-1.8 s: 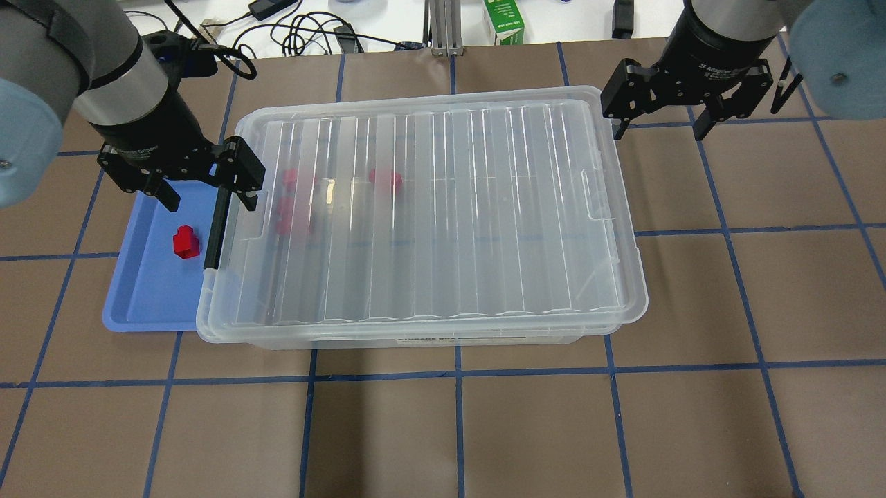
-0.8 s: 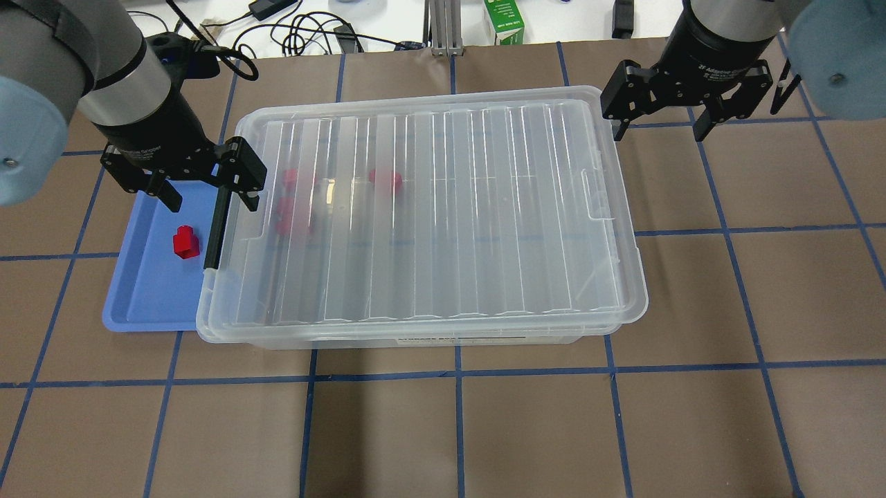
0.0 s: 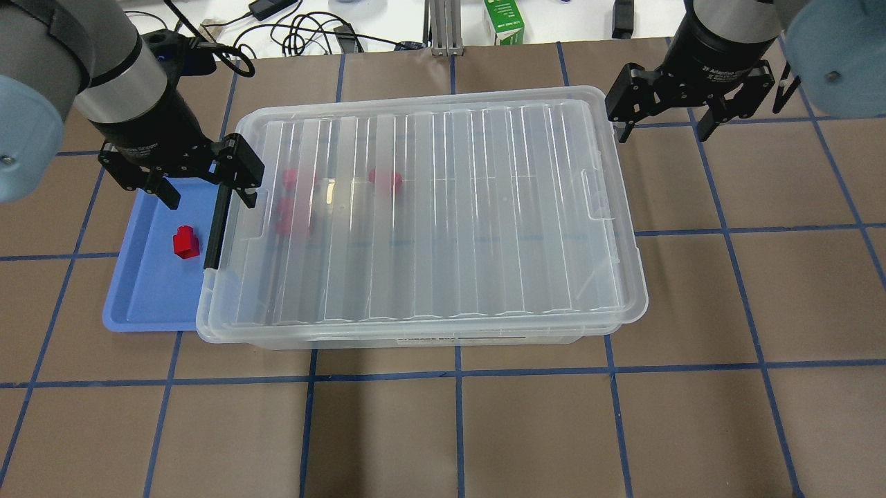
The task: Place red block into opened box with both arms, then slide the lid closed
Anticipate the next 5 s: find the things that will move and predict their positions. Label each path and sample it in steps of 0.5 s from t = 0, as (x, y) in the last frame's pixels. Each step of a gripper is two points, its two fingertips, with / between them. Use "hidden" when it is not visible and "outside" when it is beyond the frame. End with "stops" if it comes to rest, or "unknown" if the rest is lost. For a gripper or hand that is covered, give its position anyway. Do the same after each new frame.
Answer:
red block: (186, 242) (186, 242) (186, 242) (186, 242) (186, 242) (186, 242) (183, 243) (173, 230) (135, 173) (180, 169) (231, 169)
clear plastic lid: (424, 214) (424, 214) (424, 214) (433, 214) (451, 213) (470, 212) (489, 210) (506, 209) (526, 208) (540, 208) (553, 208)
robot's left gripper: (180, 204)/(250, 202) (112, 197)/(179, 193) (71, 207)/(132, 198) (115, 225)/(167, 217) (144, 241)/(191, 233) (159, 249)/(203, 241) (172, 252)/(203, 246) (172, 238)/(189, 236) (134, 181)/(154, 179) (152, 139)/(175, 138) (228, 162)/(251, 161)
robot's right gripper: (622, 137)/(695, 136) (600, 160)/(663, 159) (593, 172)/(651, 169) (598, 172)/(655, 168) (619, 169)/(676, 165) (643, 165)/(699, 160) (666, 162)/(723, 157) (684, 161)/(741, 156) (702, 161)/(759, 155) (722, 161)/(779, 153) (734, 161)/(791, 153)

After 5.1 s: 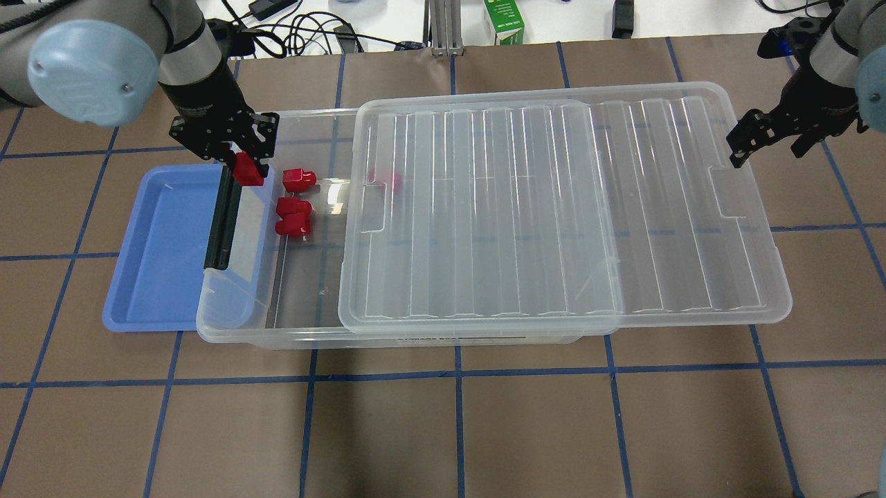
red block: (246, 169) (272, 198) (287, 216) (298, 223) (310, 231) (321, 238) (324, 240) stops
clear plastic lid: (556, 208) (572, 209) stops
robot's left gripper: (242, 175)/(264, 174) (271, 206)/(291, 205) (287, 222)/(306, 221) (303, 226)/(321, 224) (314, 234)/(332, 232) (318, 244)/(335, 243) (314, 254)/(341, 252) (301, 245)/(346, 242) (277, 212)/(328, 210) (224, 161)/(286, 161) (184, 175)/(257, 174)
robot's right gripper: (737, 162)/(794, 153) (754, 164)/(812, 155) (763, 164)/(822, 155) (766, 156)/(827, 147) (765, 138)/(836, 131) (694, 128)/(772, 127) (649, 132)/(726, 135) (647, 134)/(724, 138) (648, 131)/(724, 135) (697, 124)/(776, 127) (840, 121)/outside

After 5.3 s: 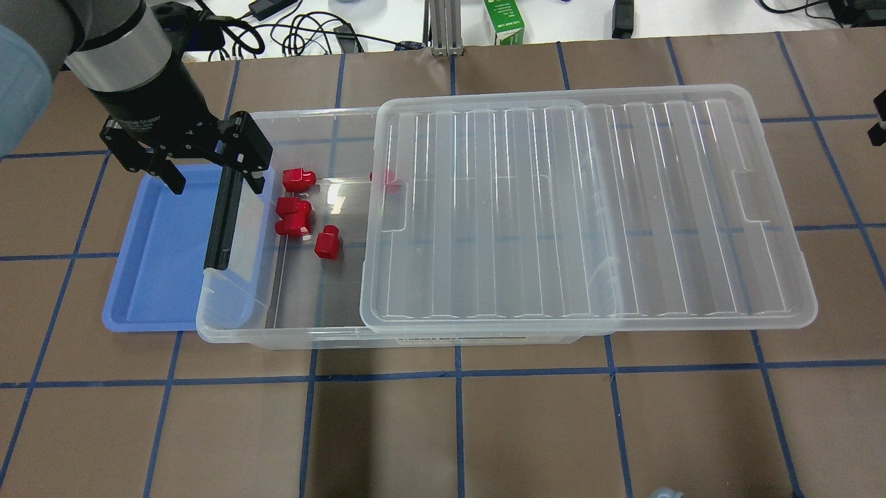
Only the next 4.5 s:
clear plastic lid: (579, 209) (579, 209) (577, 209) (535, 210) (496, 210) (469, 212) (443, 213) (425, 214) stops
robot's left gripper: (186, 188)/(258, 187) (180, 197)/(252, 201) (167, 199)/(239, 201) stops
robot's right gripper: (875, 138)/outside (823, 180)/outside (796, 190)/(858, 194) (740, 182)/(802, 187) (684, 175)/(745, 181) (648, 170)/(708, 176) (628, 173)/(688, 177) (642, 139)/(705, 142) (667, 103)/(742, 106) (613, 119)/(690, 119)

